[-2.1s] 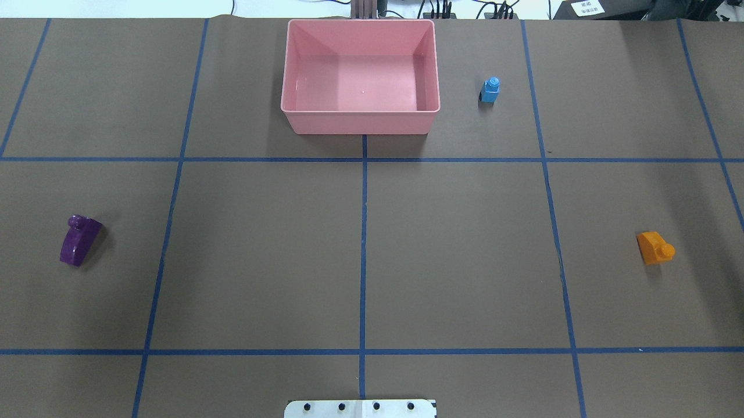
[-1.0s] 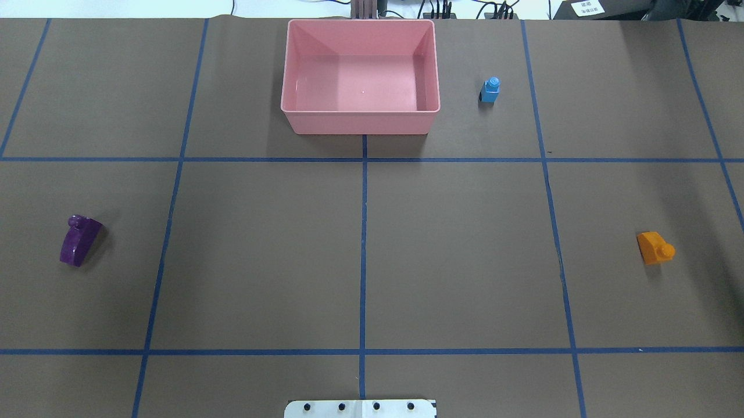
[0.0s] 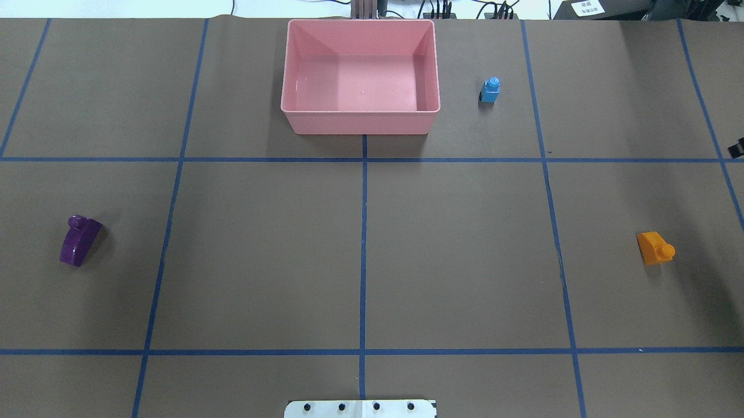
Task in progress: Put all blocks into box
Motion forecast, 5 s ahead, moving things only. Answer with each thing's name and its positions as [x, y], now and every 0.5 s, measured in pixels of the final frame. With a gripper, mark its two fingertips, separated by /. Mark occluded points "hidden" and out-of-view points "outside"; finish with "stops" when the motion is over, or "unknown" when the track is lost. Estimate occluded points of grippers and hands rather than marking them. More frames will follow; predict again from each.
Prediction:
orange block: [656, 247] [656, 247] [656, 247] [654, 245] [638, 224] [565, 140] [490, 66] [429, 48] [406, 62] [405, 80] [405, 86]
robot's left gripper: outside outside outside outside outside outside outside outside outside outside [19, 166]/[56, 181]
robot's right gripper: [732, 154]/outside [642, 200]/[681, 196] [635, 238]/[675, 235] [643, 252]/[668, 249] [634, 234]/[648, 233] [571, 141]/[586, 141] [474, 62]/[490, 64] [411, 48]/[426, 49] [393, 62]/[424, 64] [389, 48]/[431, 52] [439, 40]/[486, 42]

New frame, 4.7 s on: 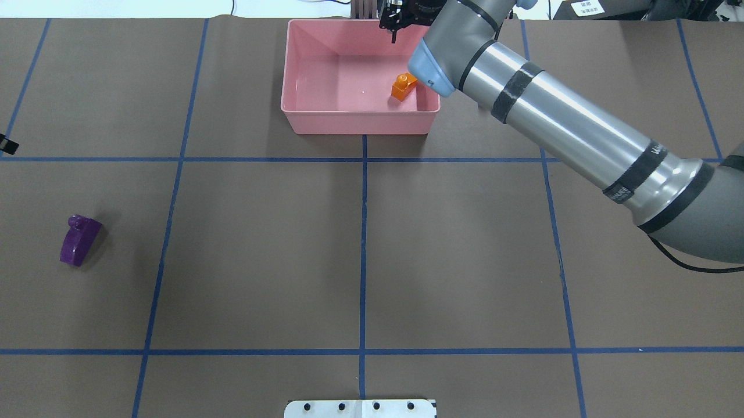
purple block: [80, 240] [80, 240] [80, 240] [80, 240] [83, 237] [112, 203] [187, 136] [285, 58] [323, 48] [335, 83] [337, 89]
robot's left gripper: outside/[14, 151] [34, 181]/[70, 196] [51, 213]/[86, 231] [59, 223]/[91, 242] [75, 229]/[87, 237] [94, 200]/[108, 205] [176, 129]/[192, 127] [278, 46]/[294, 37] [309, 29]/[324, 20] [309, 49]/[348, 33] [308, 50]/[349, 34]
robot's right gripper: [398, 41]/[441, 45] [467, 45]/[515, 46] [538, 65]/[585, 63] [550, 75]/[596, 71] [554, 81]/[600, 77] [554, 86]/[596, 81] [547, 85]/[588, 80] [522, 61]/[563, 60] [497, 68]/[536, 68] [483, 81]/[522, 80] [478, 91]/[510, 89]

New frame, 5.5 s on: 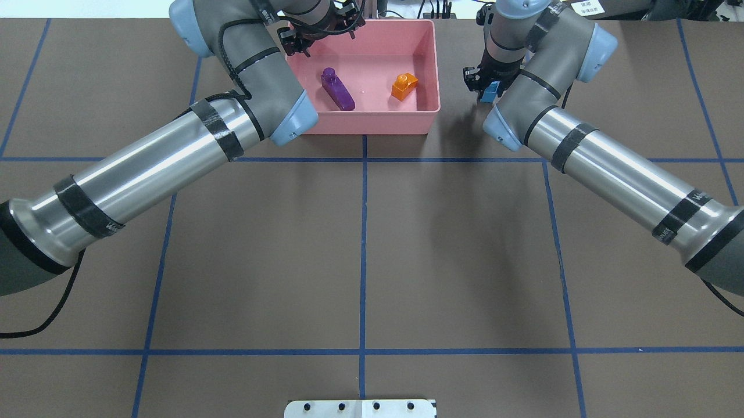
small blue block: [489, 89] [494, 67] [475, 4] [406, 30] hidden [387, 105] stops
robot's left gripper: [309, 51]/[350, 35] [306, 54]/[347, 38] [275, 81]/[317, 76] [206, 86]/[246, 89] [127, 124]/[167, 130] [69, 186]/[110, 194] [37, 291]/[78, 309] outside/[38, 407] outside outside outside
robot's right gripper: [477, 95]/[502, 93] [491, 72]/[505, 71] [468, 1]/[484, 5] [393, 29]/[409, 34] [362, 59]/[399, 68] [371, 68]/[416, 76] [424, 75]/[473, 80] [516, 94]/[569, 93] [548, 107]/[603, 103] stops

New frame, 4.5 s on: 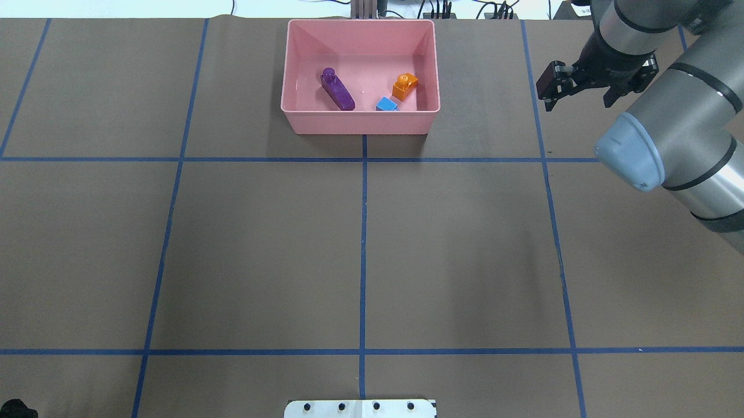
long blue block: hidden hidden hidden hidden hidden [166, 363] [240, 226] [294, 108] [328, 44] [354, 63] [377, 92]
robot's left gripper: outside outside outside outside outside [161, 344]/[178, 348] [228, 211]/[246, 210] [282, 83]/[301, 79] [317, 22]/[334, 17] [316, 27]/[352, 19] [306, 50]/[350, 47]
robot's right gripper: [548, 108]/[602, 104] [548, 108]/[602, 104] [548, 109]/[601, 105] [546, 107]/[599, 103] [547, 107]/[601, 102] [570, 97]/[623, 89] [609, 104]/[659, 94] [663, 126]/[711, 114] [723, 165]/outside outside outside

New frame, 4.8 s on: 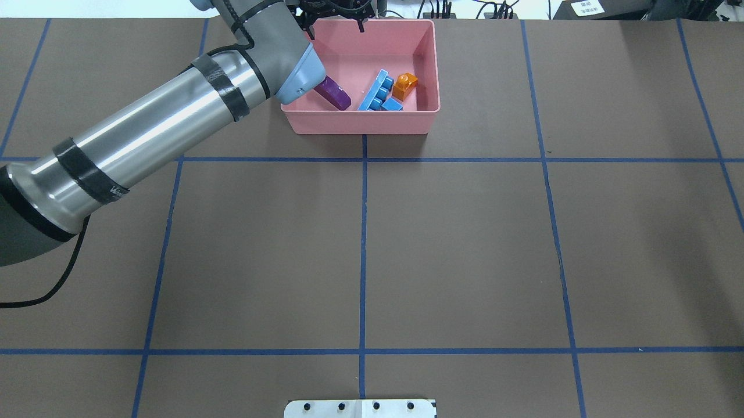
robot's left gripper: [314, 36]/[359, 30] [276, 68]/[318, 68] [199, 64]/[238, 70] [179, 62]/[217, 70] [180, 60]/[217, 69] [180, 61]/[219, 70] [181, 62]/[220, 70] [181, 62]/[221, 71] [180, 62]/[220, 70] [178, 65]/[219, 73] [146, 69]/[185, 81]

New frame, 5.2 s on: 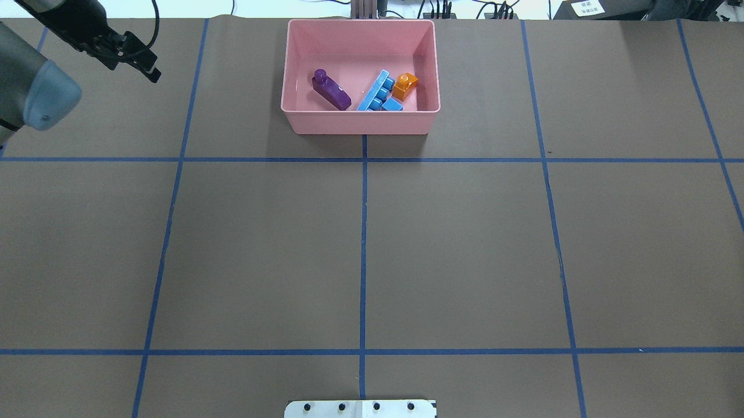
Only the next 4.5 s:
green block: hidden hidden hidden [545, 62] [457, 33] hidden [356, 48] hidden [377, 65] [377, 65]
robot's left gripper: [114, 66]/[153, 78] [10, 61]/[52, 76] outside outside outside outside outside outside outside outside
robot's right gripper: outside outside [708, 93]/[726, 93] [536, 67]/[553, 69] [437, 32]/[453, 34] [382, 45]/[398, 48] [337, 56]/[354, 62] [333, 47]/[374, 58] [386, 17]/[430, 24] [479, 14]/[523, 17]

